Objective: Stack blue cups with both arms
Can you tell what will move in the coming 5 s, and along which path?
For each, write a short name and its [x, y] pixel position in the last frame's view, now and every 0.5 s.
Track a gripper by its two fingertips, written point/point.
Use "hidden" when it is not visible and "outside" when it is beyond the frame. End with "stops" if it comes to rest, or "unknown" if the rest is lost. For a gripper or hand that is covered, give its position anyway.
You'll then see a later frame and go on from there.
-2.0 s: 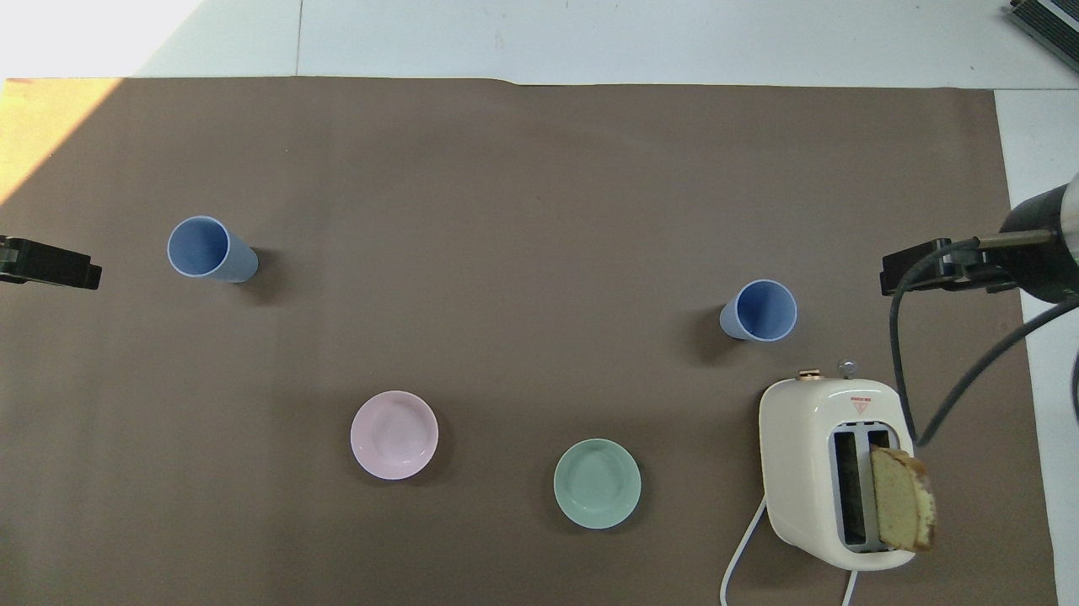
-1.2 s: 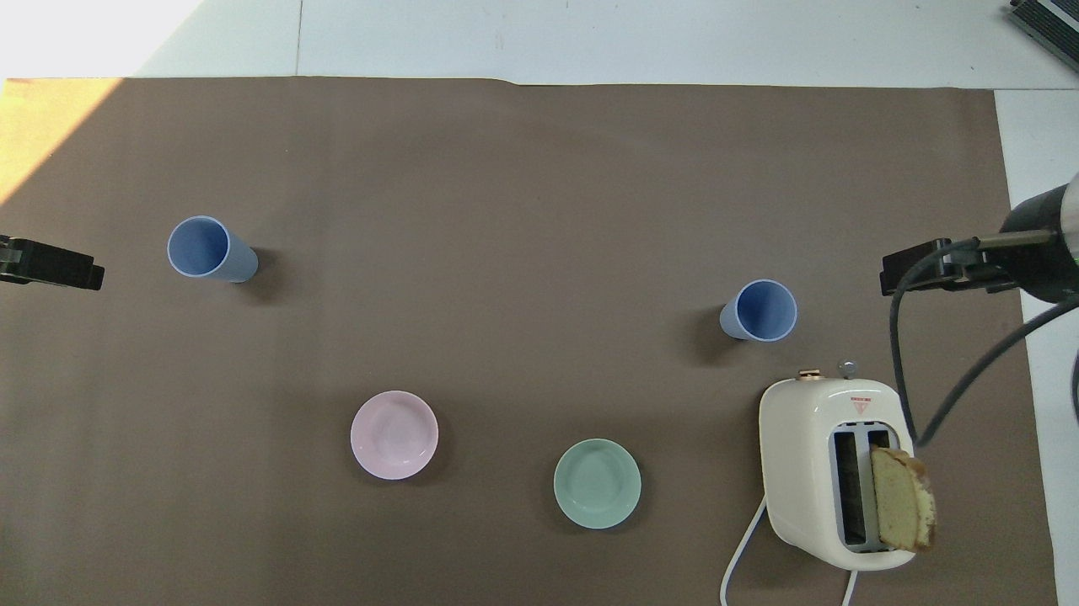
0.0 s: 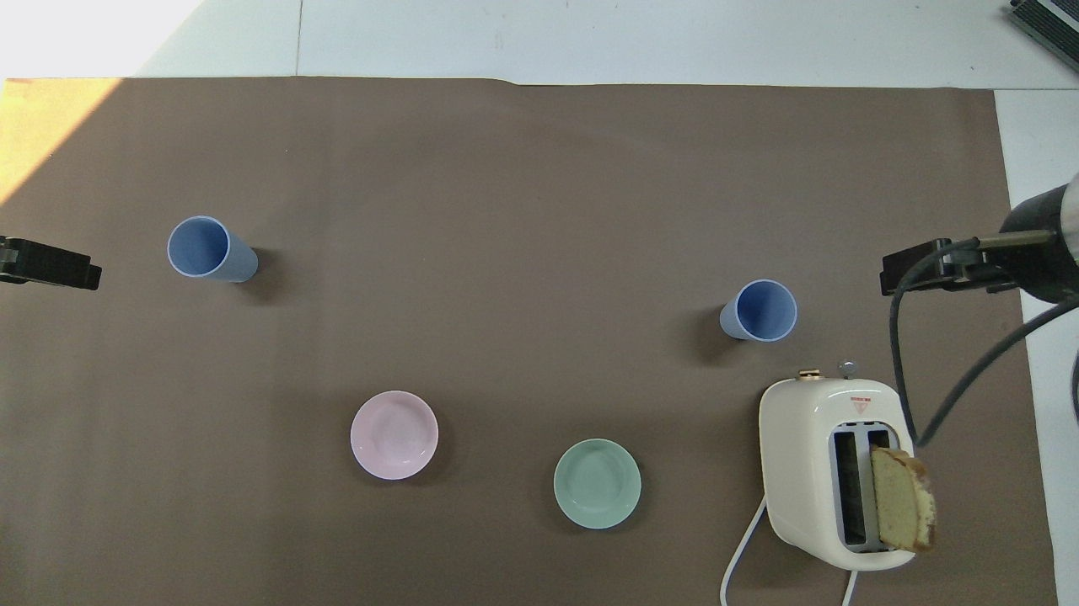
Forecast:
robot's left gripper: [88, 276]/outside [89, 277]/outside [90, 278]/outside [90, 278]/outside [90, 278]/outside [89, 278]/outside [71, 262]/outside [68, 252]/outside [119, 246]/[44, 236] [171, 255]/[114, 249] [181, 257]/[165, 255]

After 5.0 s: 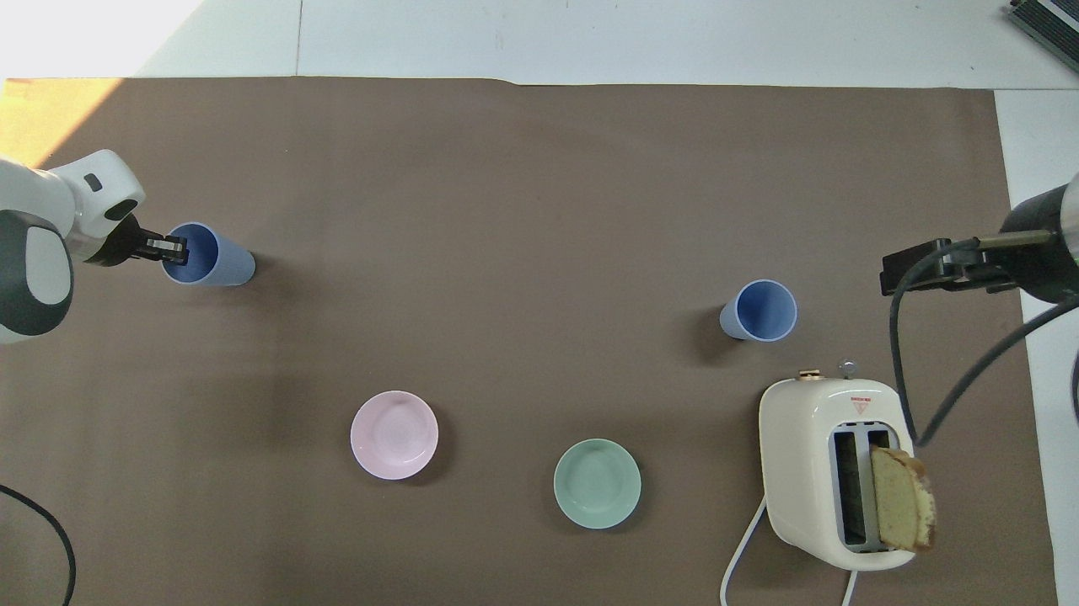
blue cup: [207, 256] [246, 254] [399, 267] [461, 292] [487, 308] stops
blue cup: [759, 311] [759, 311] [759, 311] [759, 311] [759, 311] [759, 311] [759, 311] [759, 311] [759, 311] [755, 311] [756, 284]
robot's left gripper: [181, 256]/[170, 255] [217, 251]/[213, 250] [375, 269]/[372, 270] [458, 307]/[454, 307] [477, 308]/[442, 310] [408, 285]/[339, 286] [244, 268]/[166, 261] [113, 249]/[24, 239] [105, 247]/[14, 236] [89, 273]/outside [61, 275]/outside
robot's right gripper: [987, 281]/[889, 283] [987, 281]/[889, 283] [987, 280]/[889, 283] [986, 269]/[888, 272] [989, 266]/[891, 268] [996, 273]/[900, 272] [920, 284]/[840, 283] [854, 302]/[788, 301] [822, 310]/[765, 309] [782, 315]/[763, 315] [785, 289]/[782, 289]

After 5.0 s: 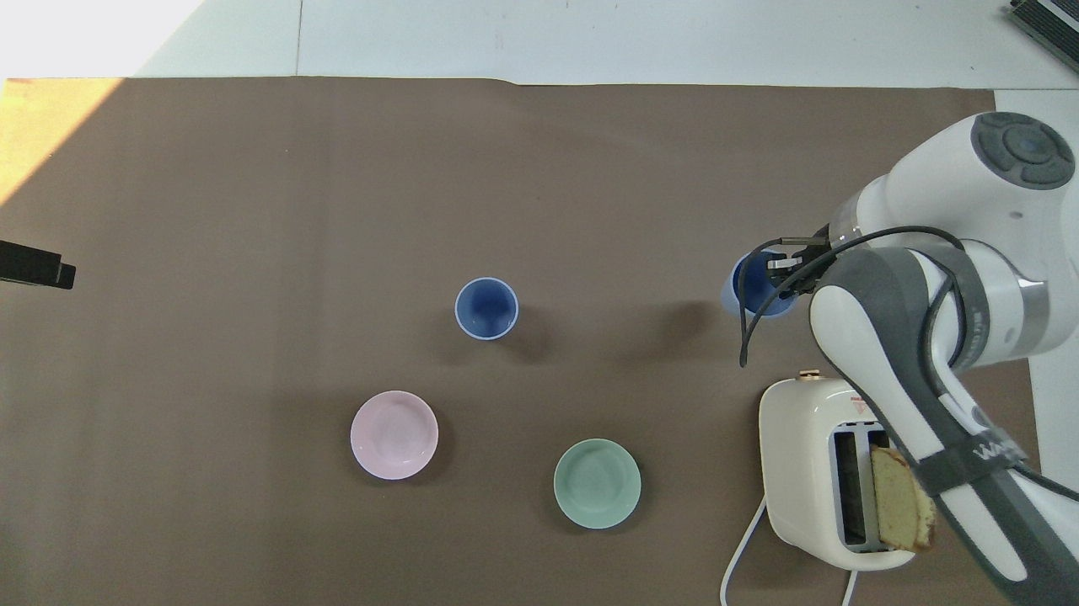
blue cup: [760, 284] [649, 274] [503, 289] [460, 291] [470, 294] [480, 299] [486, 306] stops
robot's right gripper: [786, 290]/[783, 290] [704, 278]/[700, 278] [542, 296]/[538, 295] [501, 297]/[498, 296] [512, 300]/[508, 300] [514, 305]/[511, 305] [538, 309]/[496, 300] [680, 287]/[597, 282] [904, 270]/[801, 278] [1035, 259]/[928, 267] [974, 270]/[876, 285]

